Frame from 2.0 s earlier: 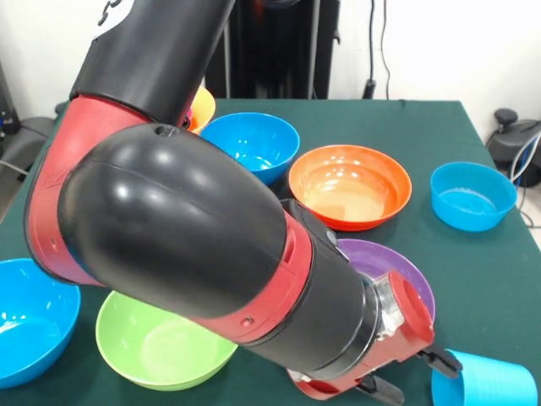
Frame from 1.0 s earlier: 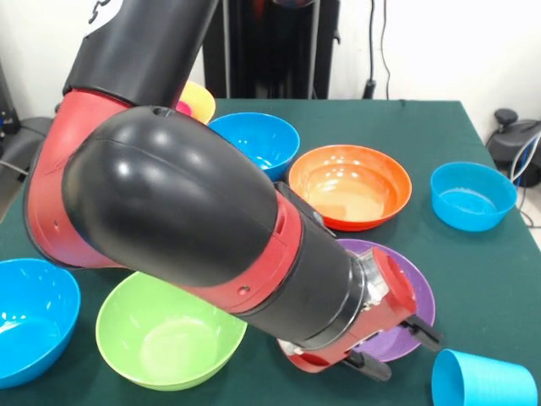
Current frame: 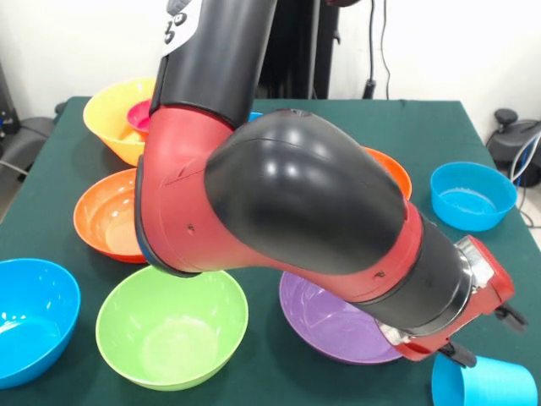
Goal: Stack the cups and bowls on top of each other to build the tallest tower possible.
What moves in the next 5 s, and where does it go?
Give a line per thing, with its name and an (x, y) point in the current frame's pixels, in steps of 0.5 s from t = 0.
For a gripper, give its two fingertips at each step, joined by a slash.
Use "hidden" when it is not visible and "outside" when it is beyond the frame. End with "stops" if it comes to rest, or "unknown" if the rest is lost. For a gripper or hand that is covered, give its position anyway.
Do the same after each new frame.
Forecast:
gripper: (520, 330)/(481, 356) (494, 333)/(457, 357) (479, 334)/(443, 357) (479, 346)/(442, 369) (475, 362)/(437, 384) (474, 363)/(436, 384) (471, 363)/(434, 384) (467, 364)/(431, 384) (483, 362)/(448, 383) (519, 355)/(483, 377) (528, 356)/(515, 365)

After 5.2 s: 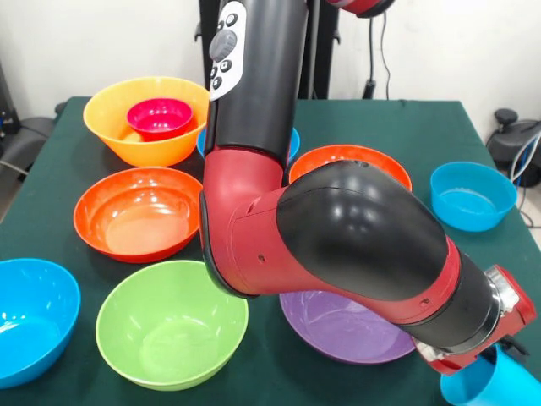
light blue cup: (495, 385) (494, 385) (449, 368) (491, 343) (448, 315) (361, 273) (293, 213) (329, 145) (352, 76) (321, 42) (283, 46)
gripper: (522, 361)/(521, 361) (520, 361)/(520, 361) (488, 356)/(488, 356) (514, 328)/(514, 328) outside (433, 273)/(433, 273) (326, 221)/(326, 221) (356, 155)/(356, 155) (409, 71)/(409, 71) (366, 34)/(366, 34) (309, 41)/(309, 41)

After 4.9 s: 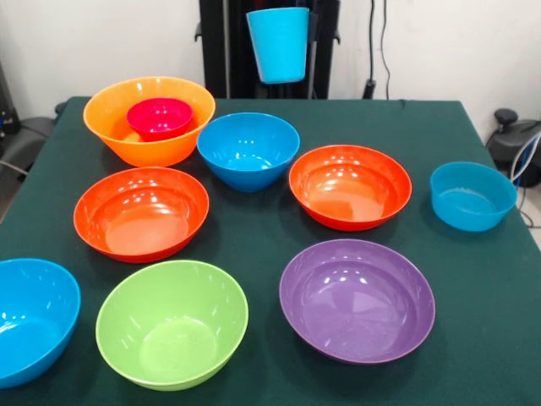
light blue cup: (279, 45) (298, 51) (287, 59) (250, 63) (213, 59) (173, 49) (149, 57) (138, 72) (153, 87) (164, 95) (163, 94)
gripper: (309, 41)/(309, 41) (325, 44)/(325, 44) (312, 54)/(312, 54) (271, 57)/(271, 57) (234, 54)/(234, 54) (194, 44)/(194, 44) (159, 43)/(159, 43) (155, 65)/(155, 65) (175, 80)/(175, 80) (185, 86)/(185, 86) (183, 84)/(183, 84)

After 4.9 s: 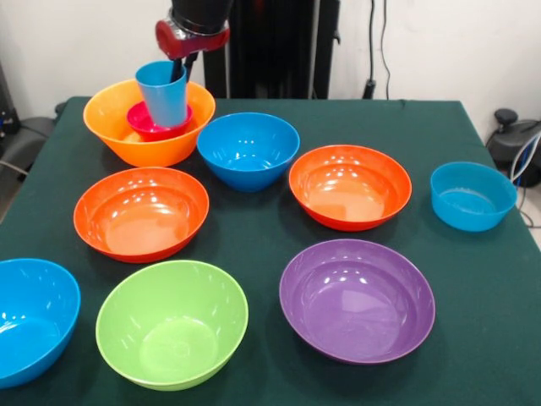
light blue cup: (163, 94) (164, 94) (167, 95) (165, 94) (163, 92) (160, 98) (158, 111) stops
gripper: (183, 85)/(183, 85) (183, 84)/(183, 84) (188, 86)/(188, 86) (186, 85)/(186, 85) (181, 83)/(181, 83) (176, 86)/(176, 86) (182, 88)/(164, 96) (187, 101)/(169, 109) (191, 106)/(172, 113) (182, 81)/(161, 85) (178, 63)/(156, 67)

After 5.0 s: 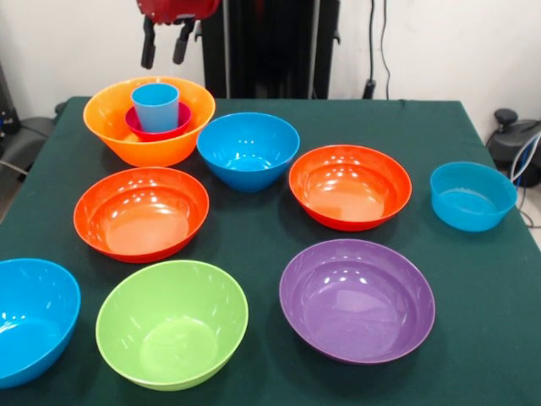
gripper: (178, 63)/(156, 67) (232, 64)/(206, 69) (328, 68)/(304, 77) (451, 67)/(430, 77) (539, 97)/(519, 107) (516, 149)/(492, 158) (472, 175)/(448, 183) (454, 197)/(430, 206) (453, 208)/(429, 216) (451, 215)/(427, 223) (461, 198)/(436, 206)

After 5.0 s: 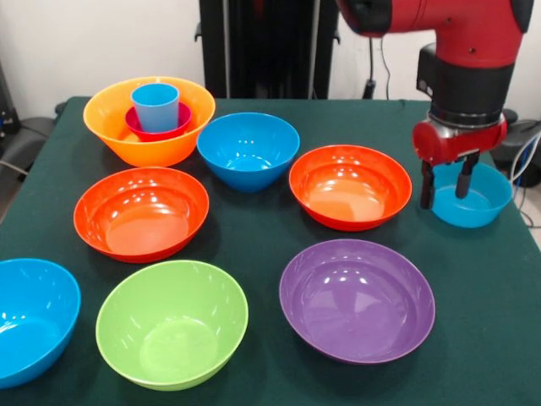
small translucent blue bowl: (469, 193) (469, 193) (469, 193) (469, 193) (469, 193) (469, 193) (469, 193) (469, 193) (484, 190) (490, 189) (485, 169)
gripper: (461, 198)/(436, 206) (470, 193)/(444, 201) (464, 196)/(438, 204) (461, 195)/(435, 203) (458, 196)/(432, 204) (453, 199)/(427, 207) (449, 196)/(425, 205) (450, 188)/(427, 198) (450, 195)/(449, 195) (461, 197)/(461, 197) (462, 177)/(462, 177)

